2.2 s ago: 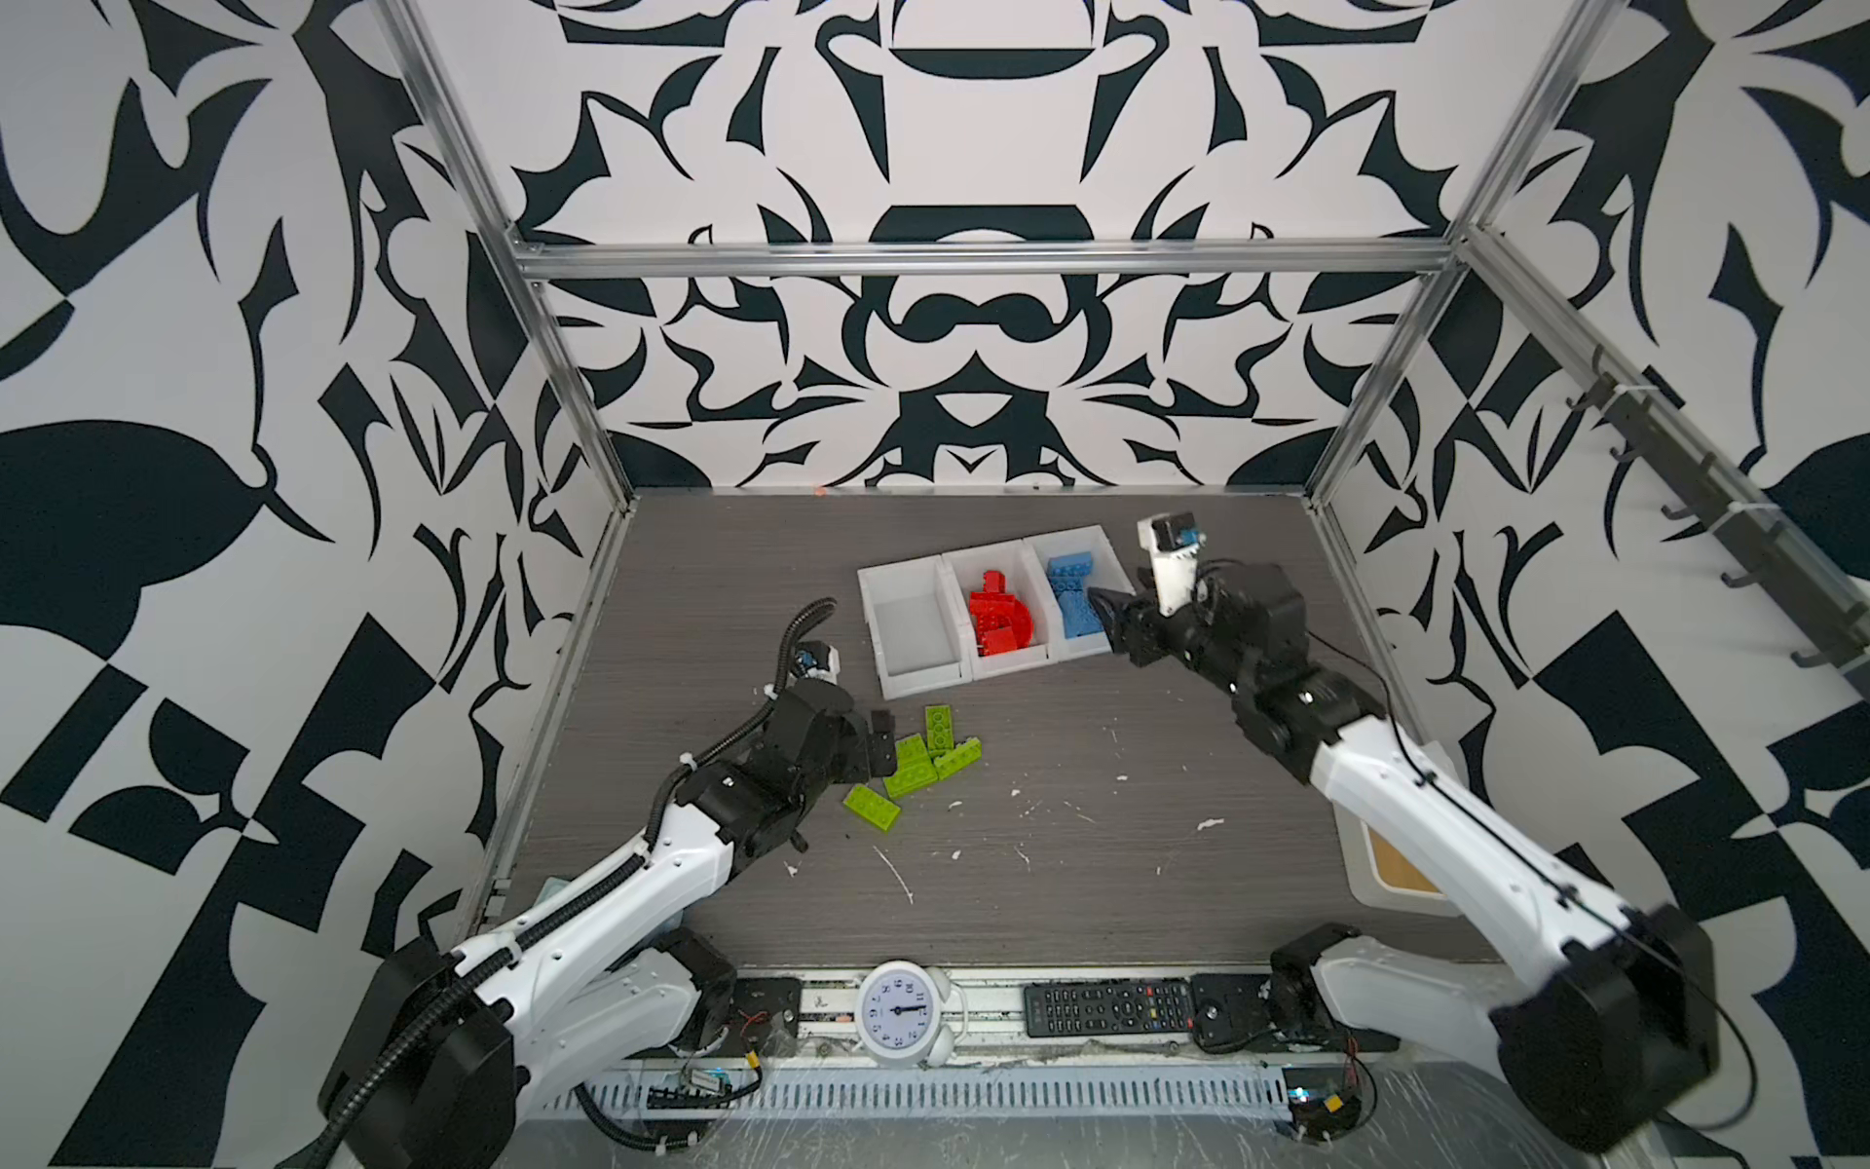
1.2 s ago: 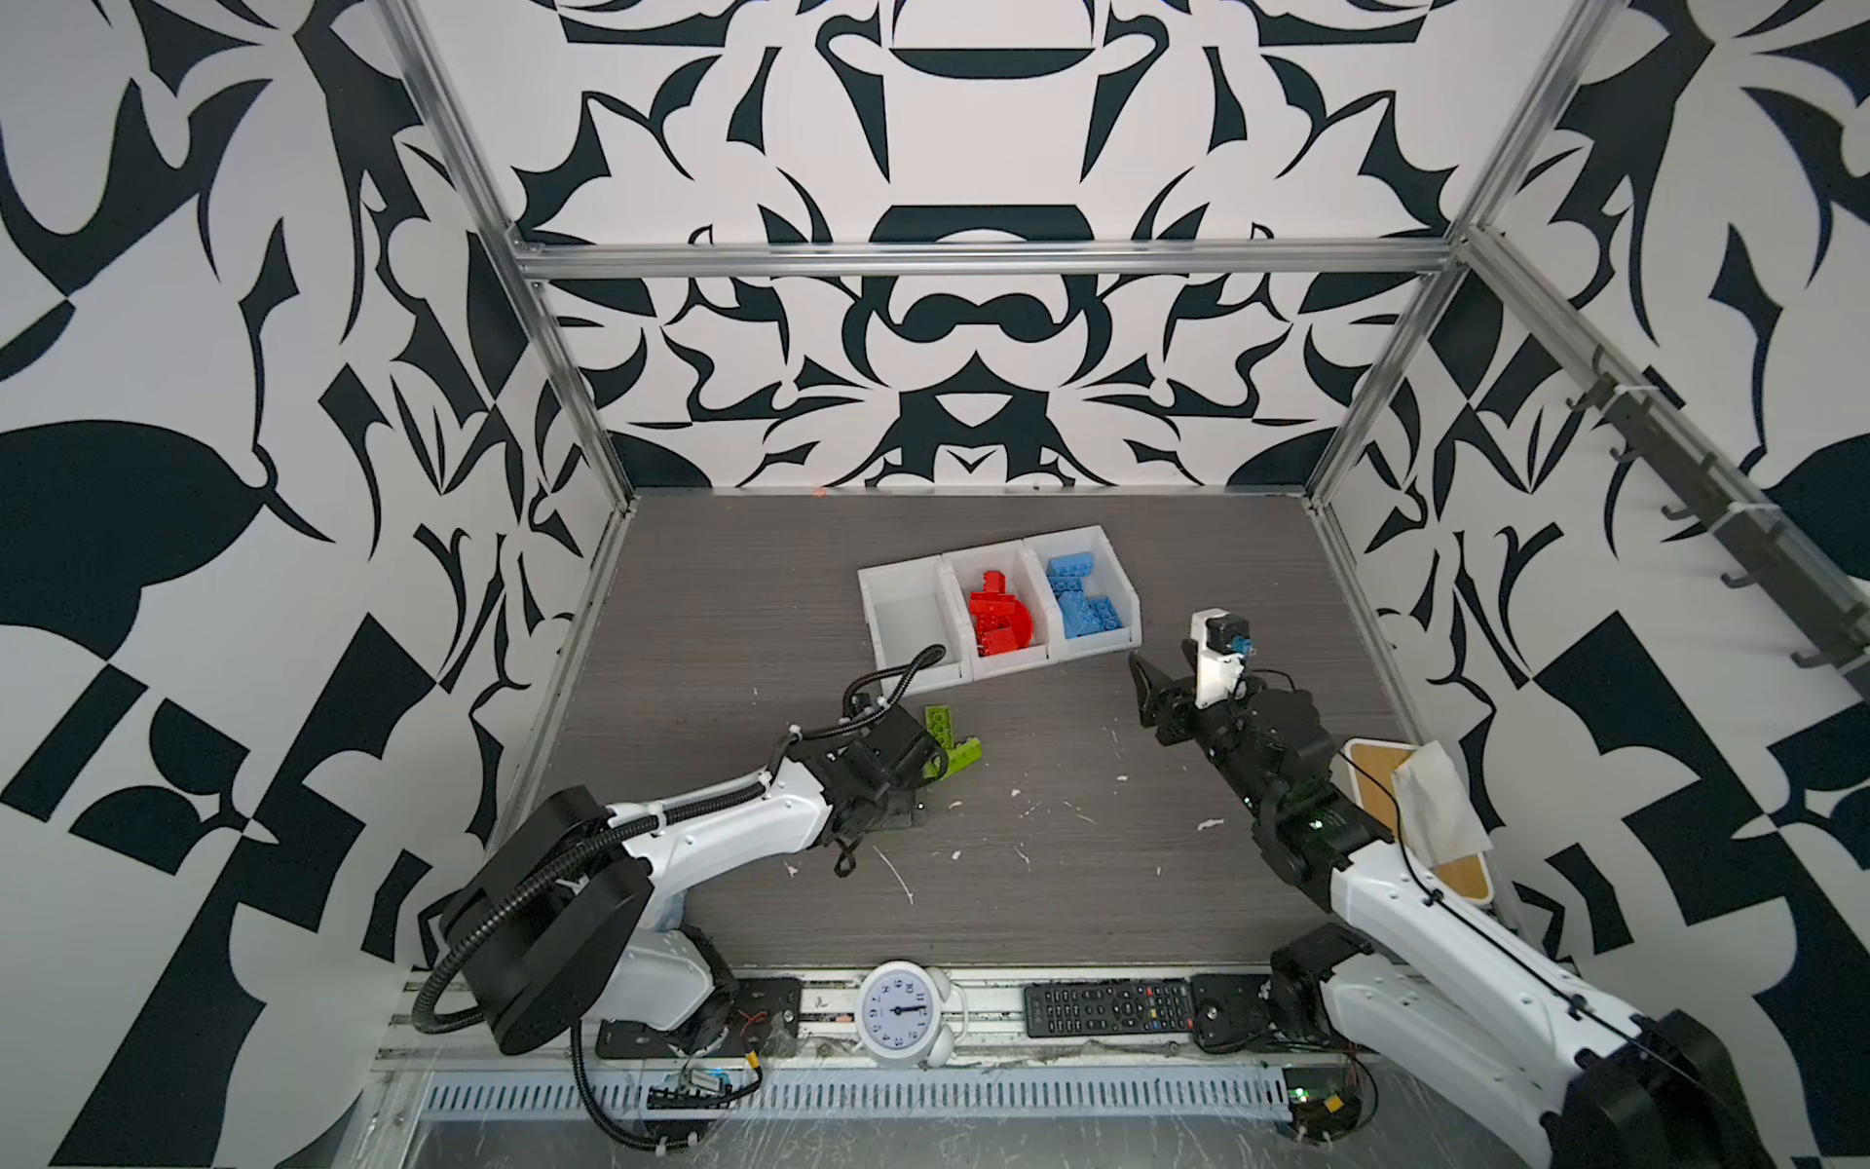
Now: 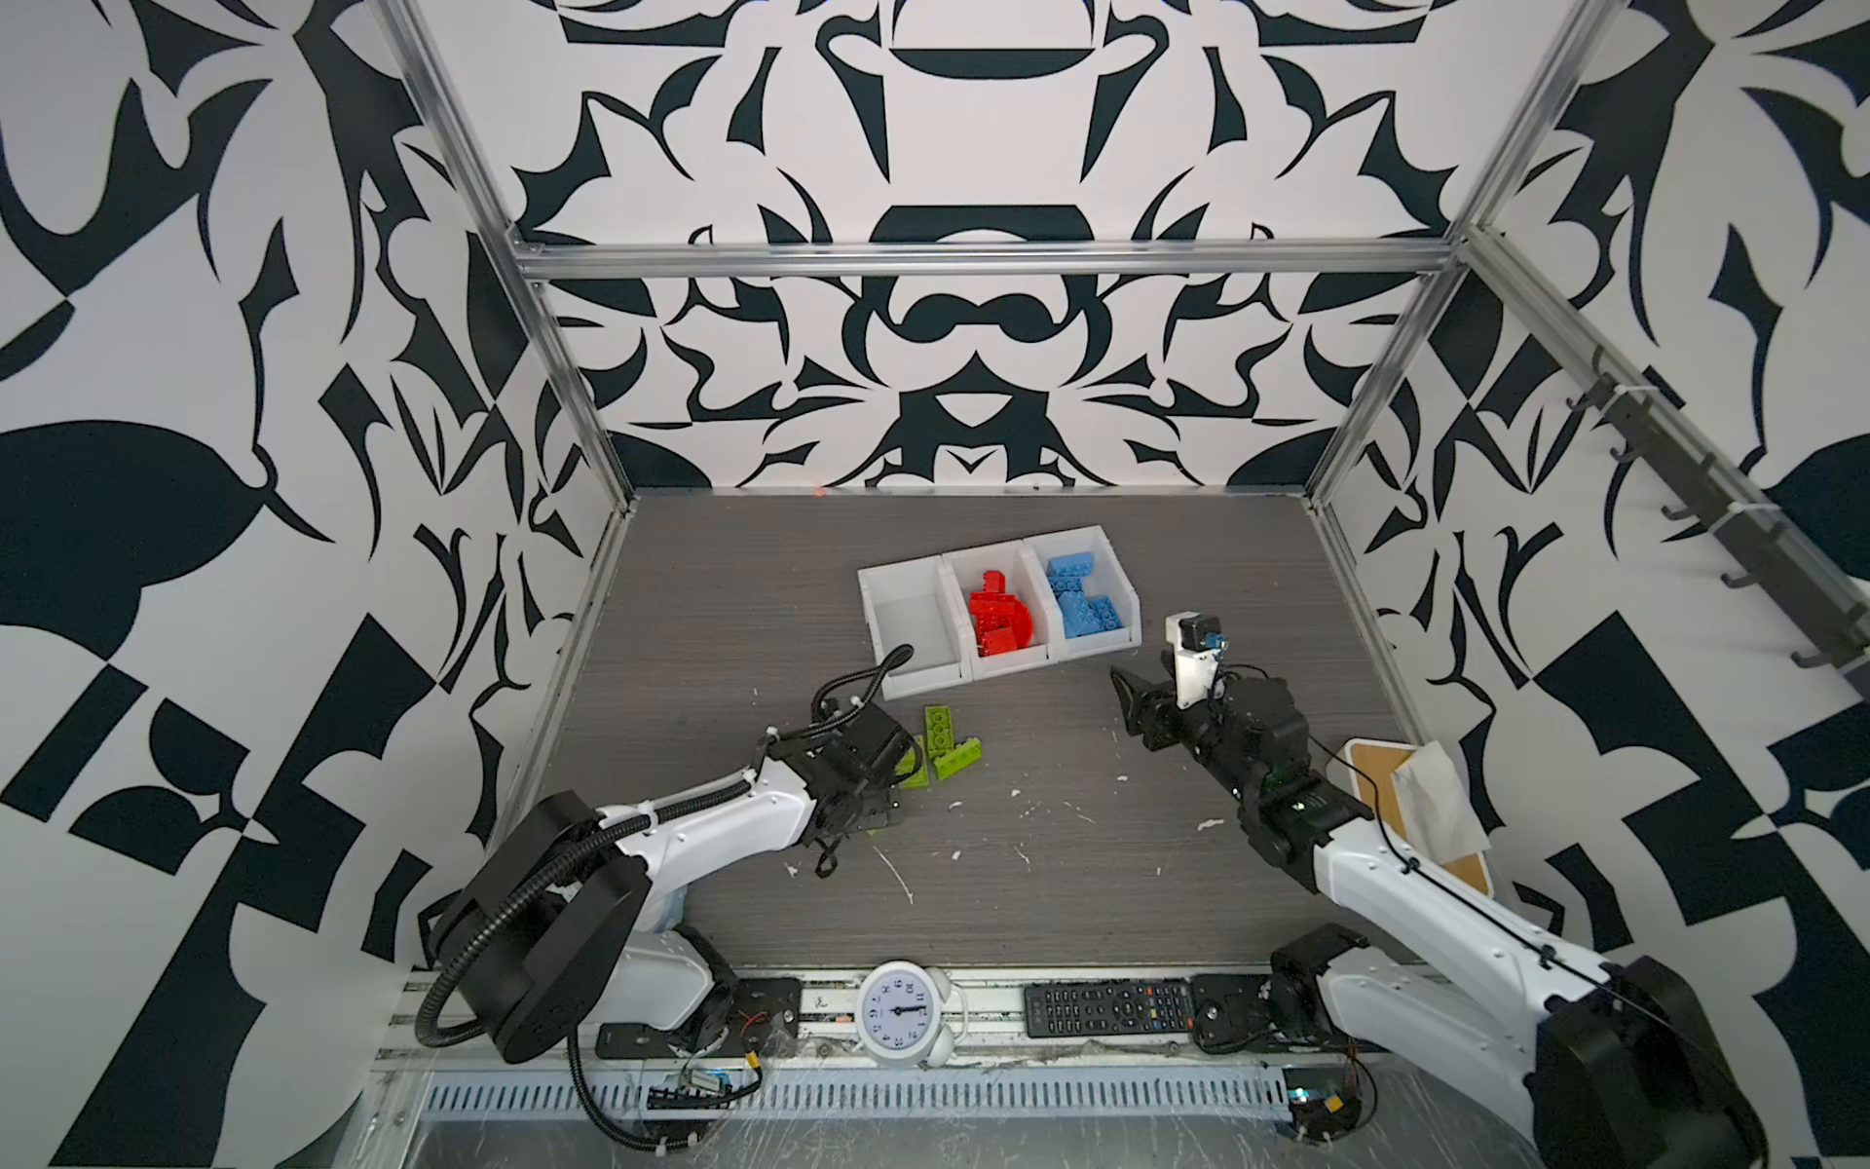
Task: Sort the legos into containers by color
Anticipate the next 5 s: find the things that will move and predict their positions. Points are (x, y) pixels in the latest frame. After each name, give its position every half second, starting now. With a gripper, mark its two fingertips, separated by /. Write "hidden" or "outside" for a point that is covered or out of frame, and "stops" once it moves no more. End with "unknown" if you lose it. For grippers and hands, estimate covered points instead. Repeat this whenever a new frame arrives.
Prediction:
green lego brick: hidden hidden (862, 821) (859, 821) hidden hidden (909, 617) (912, 631) hidden (912, 631) (912, 631)
robot's left gripper: (809, 812)/(882, 800) (814, 819)/(878, 807) (838, 806)/(871, 803) (846, 793)/(873, 791) (873, 677)/(900, 679) (909, 586)/(933, 592) (896, 591)/(919, 597) (889, 582)/(934, 595) (941, 679)/(980, 708) (956, 734)/(992, 766) (960, 741)/(992, 770)

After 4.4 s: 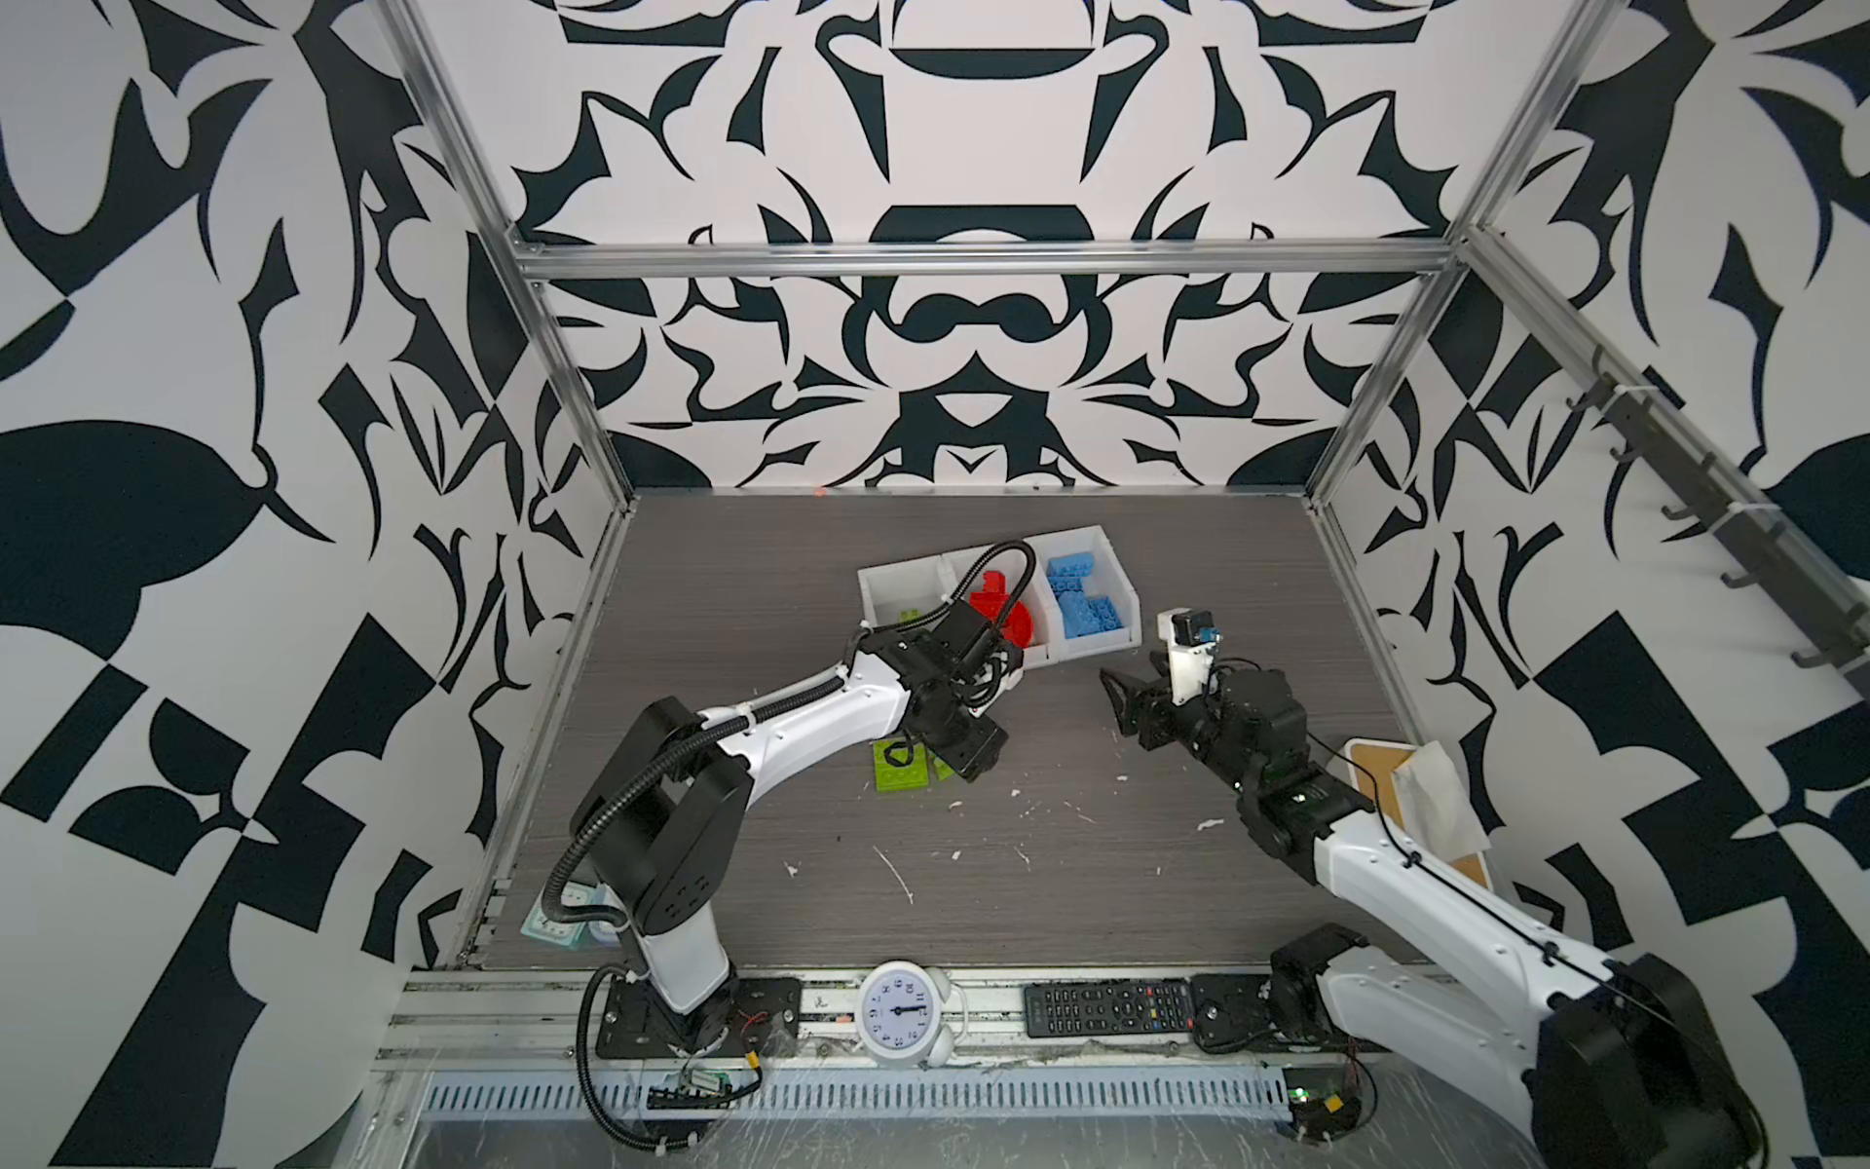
robot's left gripper: (956, 732)/(993, 764) (961, 743)/(993, 773) (961, 743)/(992, 772) (958, 743)/(982, 765) (961, 742)/(977, 757) (966, 736)/(977, 747) (965, 694)/(996, 720) (945, 751)/(977, 774) stops

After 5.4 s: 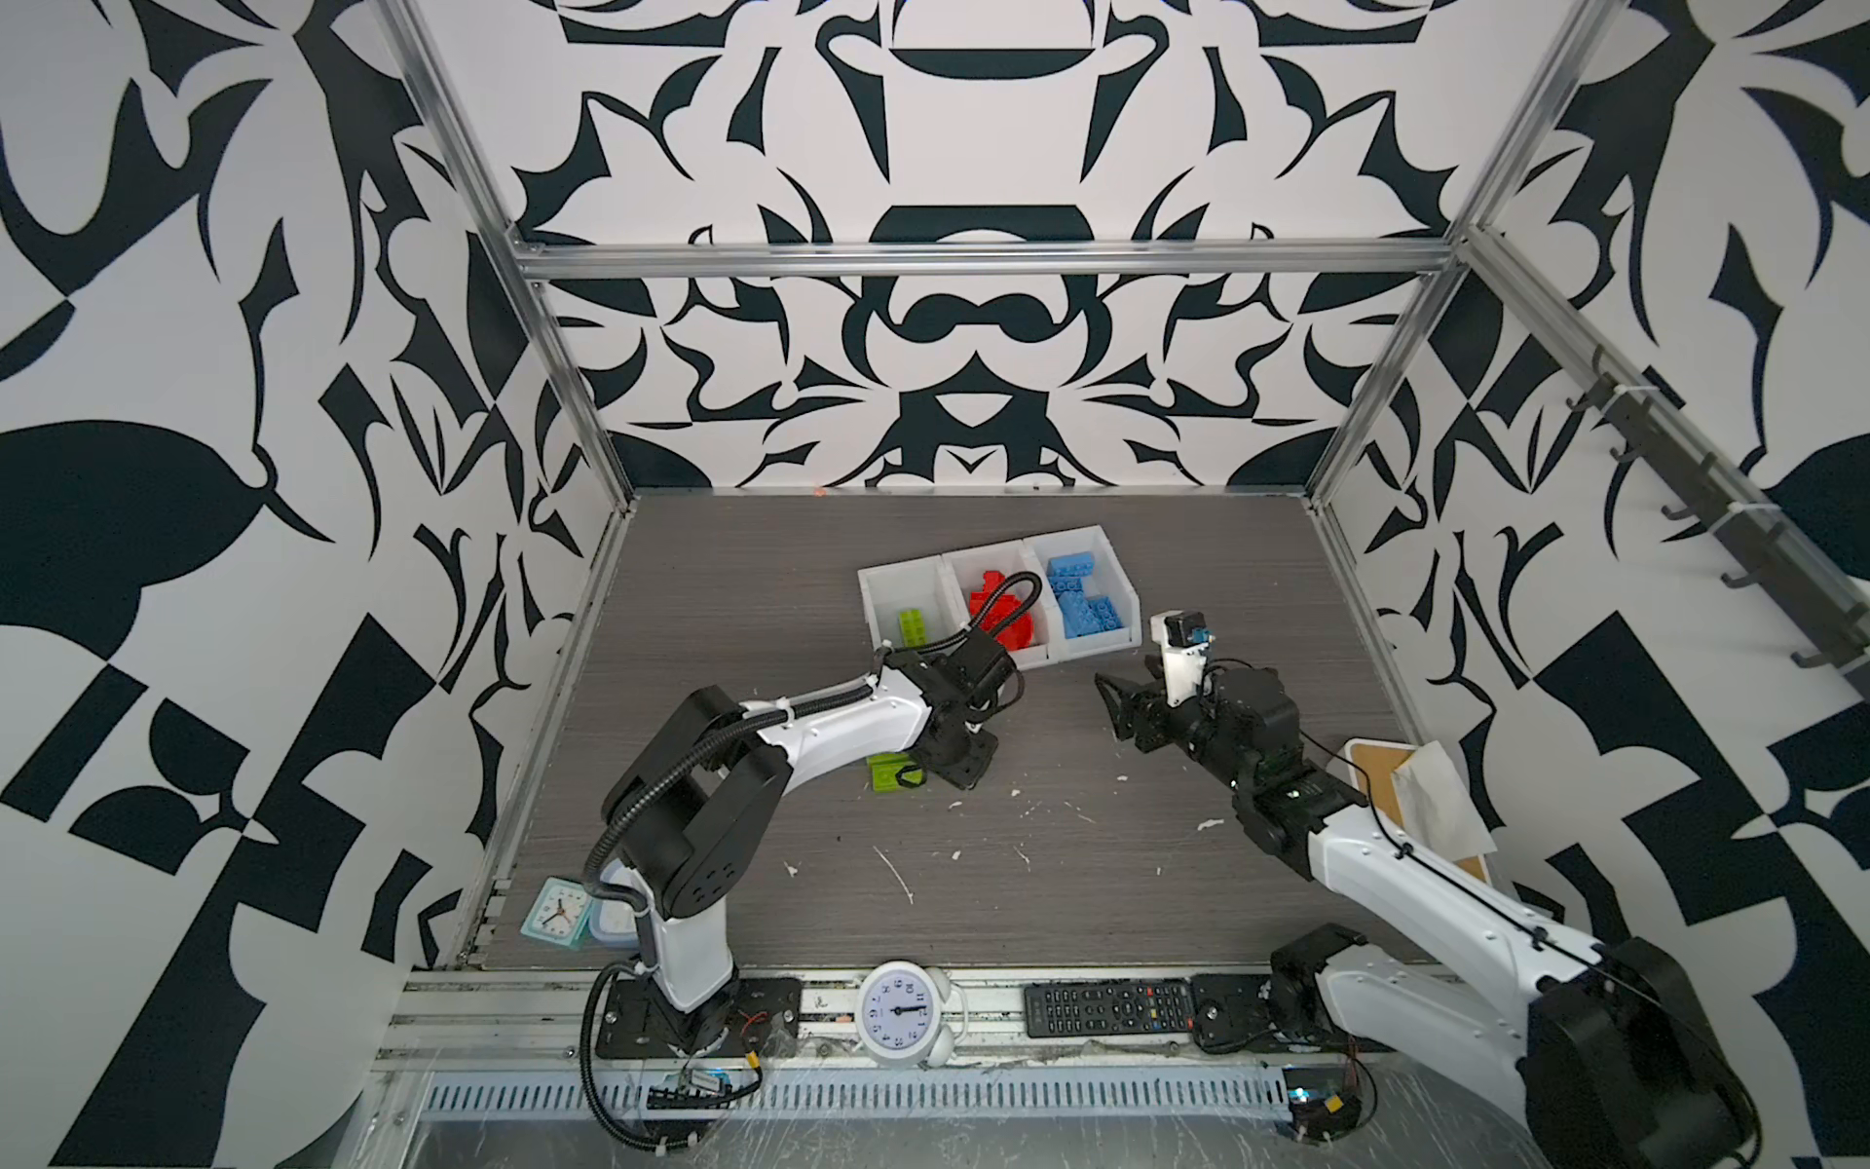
green lego brick: hidden hidden (935, 722) (935, 722) (935, 722) (935, 722) hidden hidden hidden (944, 640) (944, 640)
robot's left gripper: (950, 758)/(972, 771) (944, 706)/(967, 718) (907, 603)/(929, 612) (901, 602)/(935, 615) (904, 616)/(949, 630) (909, 702)/(955, 716) (914, 717)/(957, 730) (922, 718)/(948, 726) (933, 688)/(958, 694) (906, 616)/(930, 622) (907, 598)/(931, 605)

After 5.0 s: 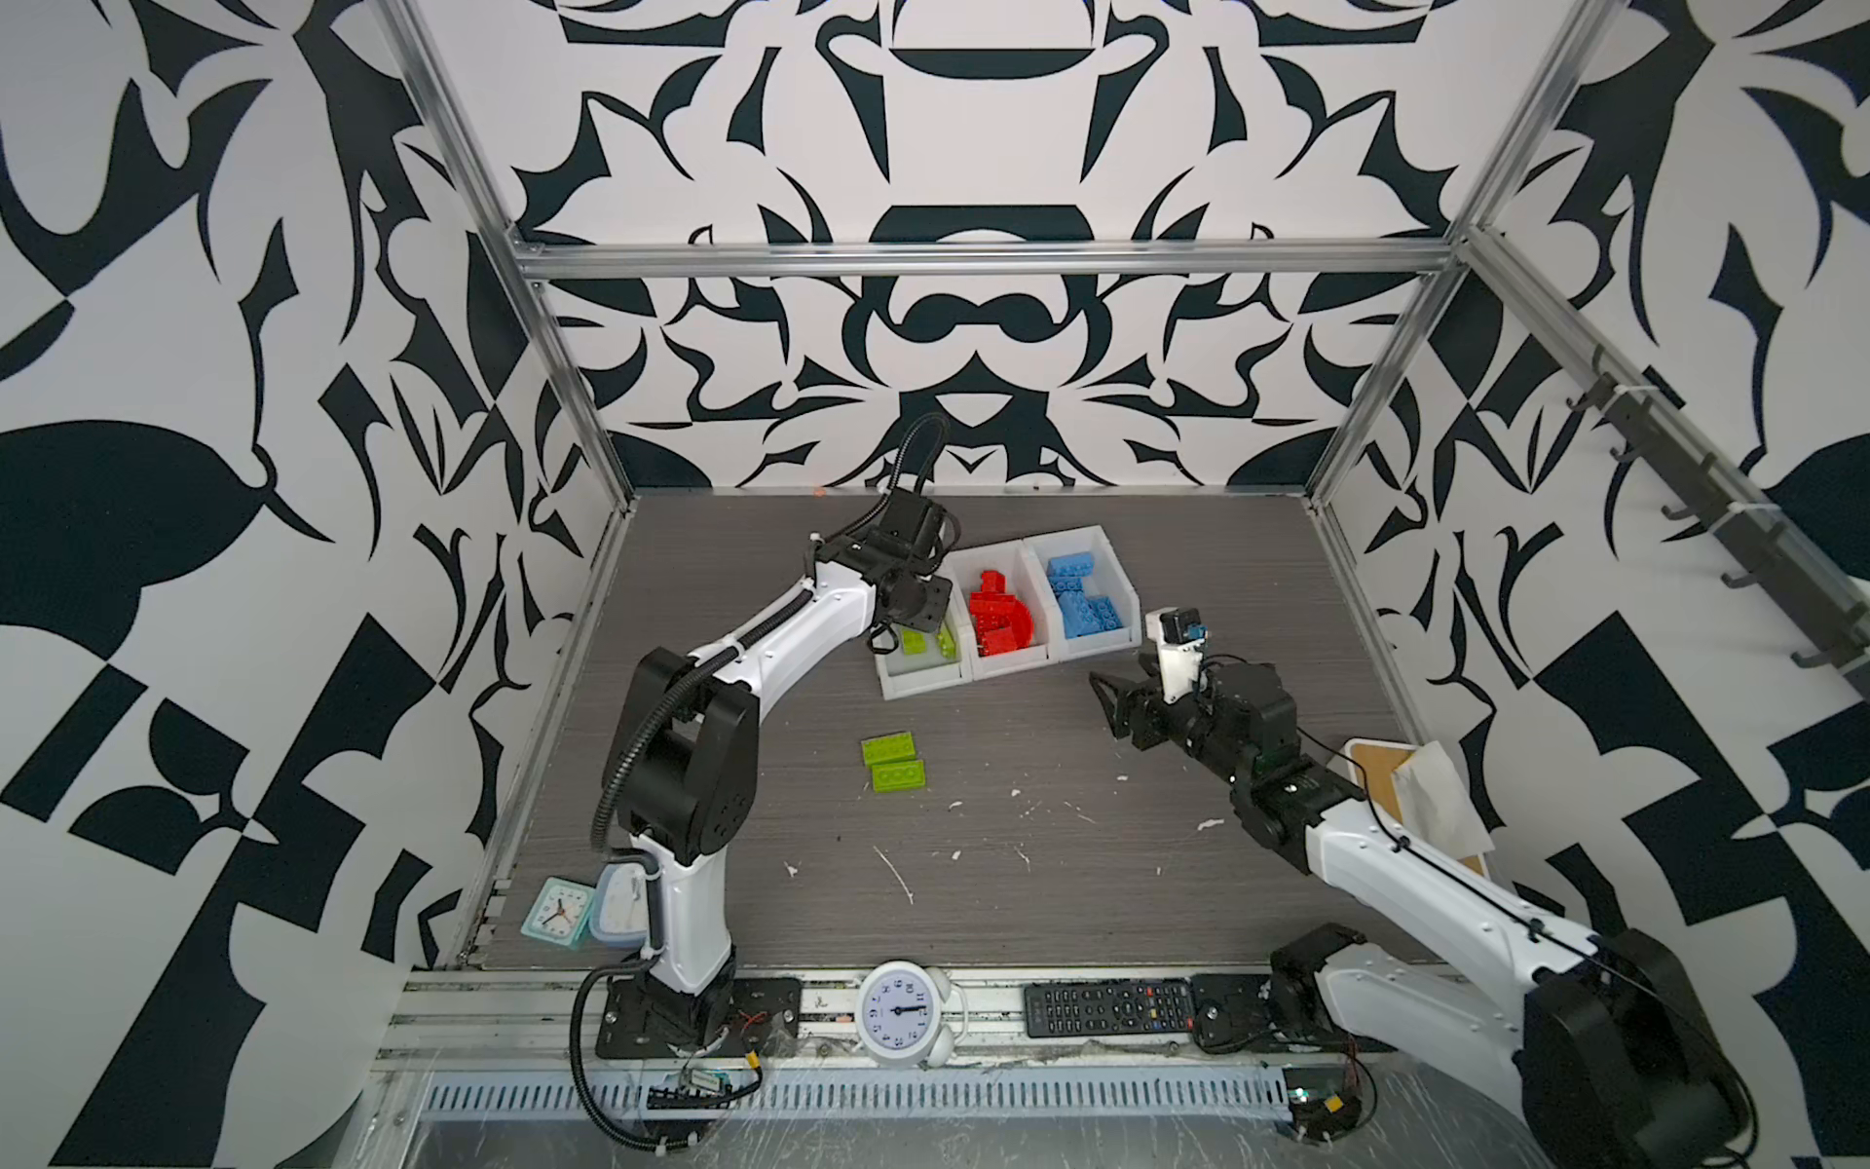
green lego brick: (888, 748) (888, 748) (888, 748) (888, 748) hidden hidden hidden hidden (920, 637) (917, 634) hidden
robot's left gripper: (907, 598)/(931, 605) (895, 594)/(944, 608) (869, 639)/(941, 654) (849, 730)/(923, 736) (858, 757)/(923, 757) (856, 750)/(910, 751) (858, 746)/(908, 748) (868, 689)/(920, 693) (882, 611)/(930, 620) (892, 603)/(938, 611) (882, 589)/(939, 598)

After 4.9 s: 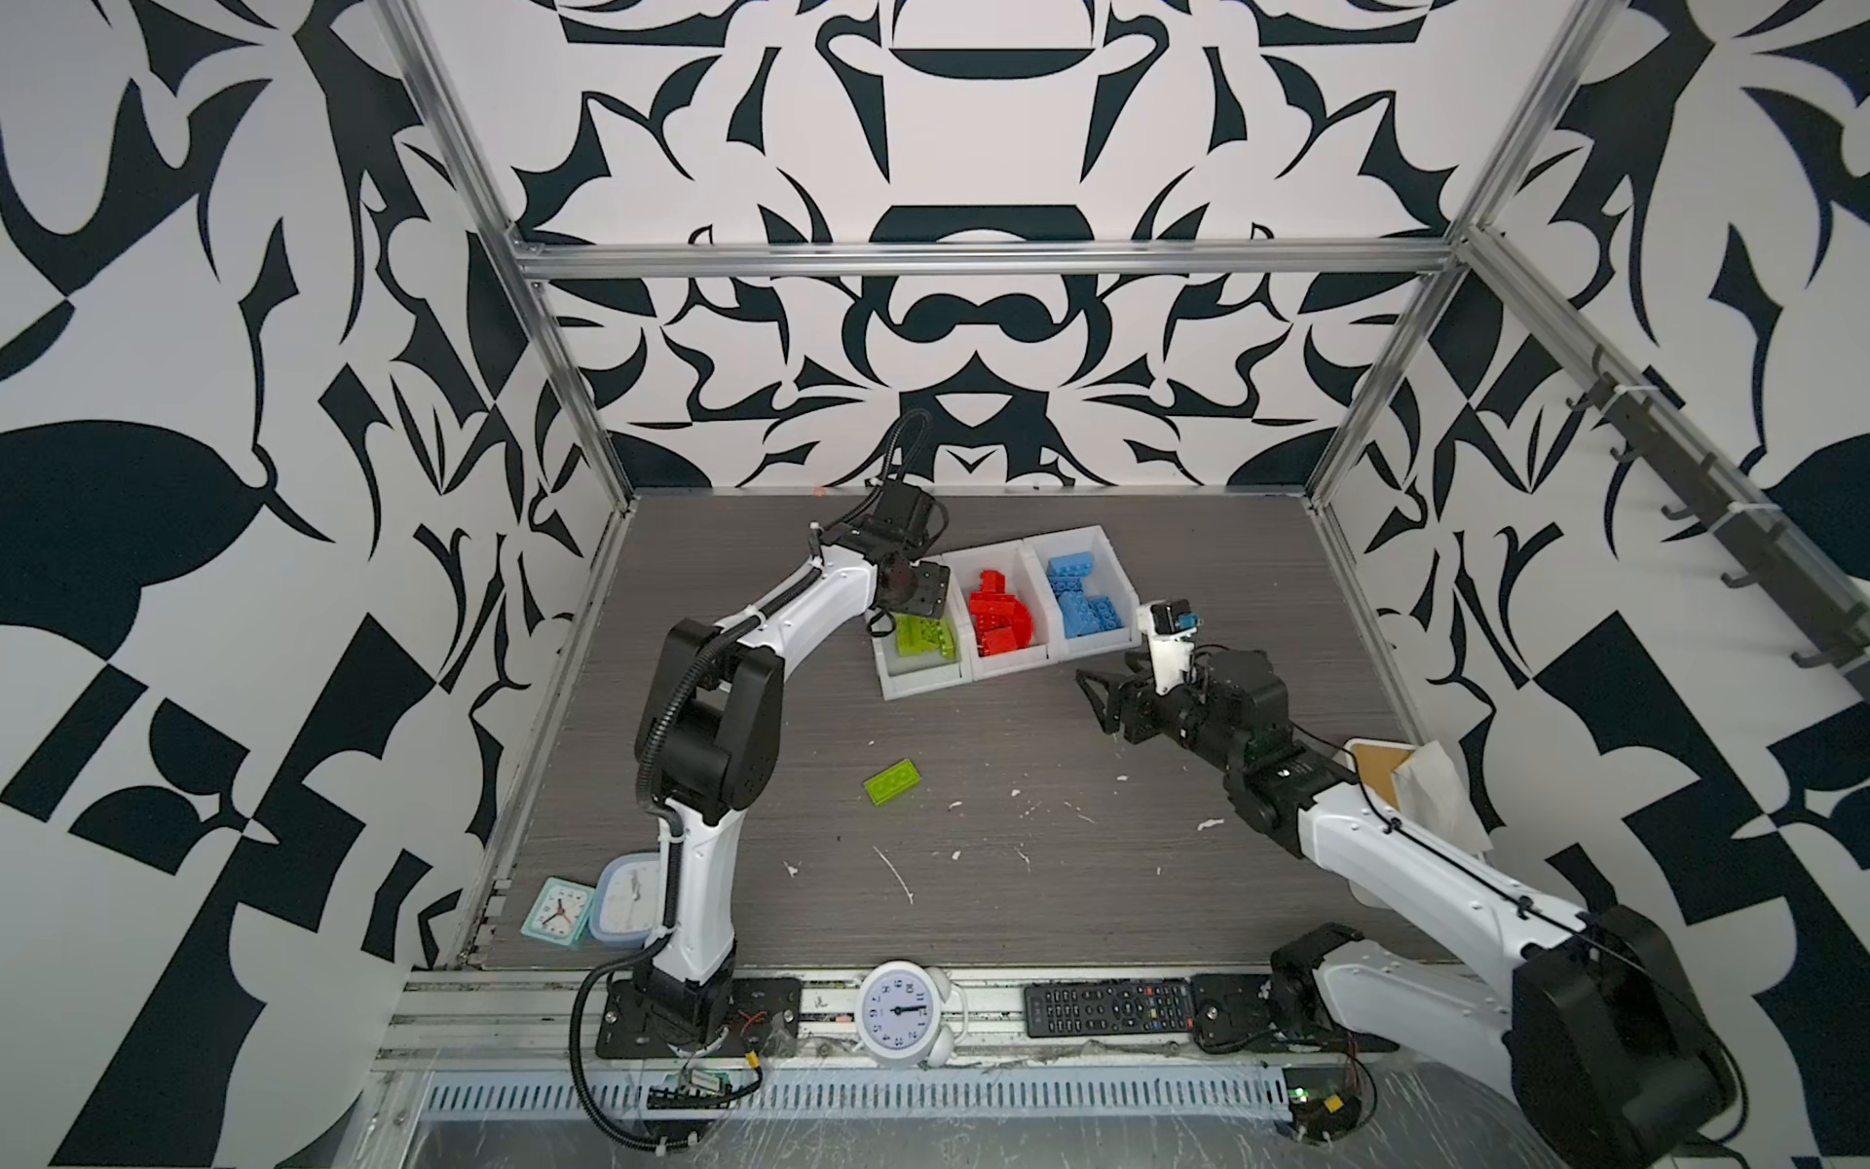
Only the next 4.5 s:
green lego brick: (891, 783) (891, 783) (891, 783) (891, 783) hidden (897, 681) (901, 665) stops
robot's left gripper: (883, 588)/(937, 597) (863, 643)/(936, 651) (765, 711)/(843, 693) (716, 711)/(788, 680) (718, 722)/(789, 692) (715, 722)/(787, 692) (719, 734)/(789, 704) (699, 728)/(771, 698) (688, 683)/(763, 670) (704, 664)/(777, 659)
robot's right gripper: (1078, 674)/(1123, 658) (1080, 672)/(1126, 655) (925, 792)/(951, 740) (894, 812)/(911, 748) (881, 803)/(889, 762) (887, 768)/(894, 748) (897, 641)/(911, 626) (907, 632)/(943, 602) (1153, 672)/(1231, 665) (1188, 686)/(1262, 690)

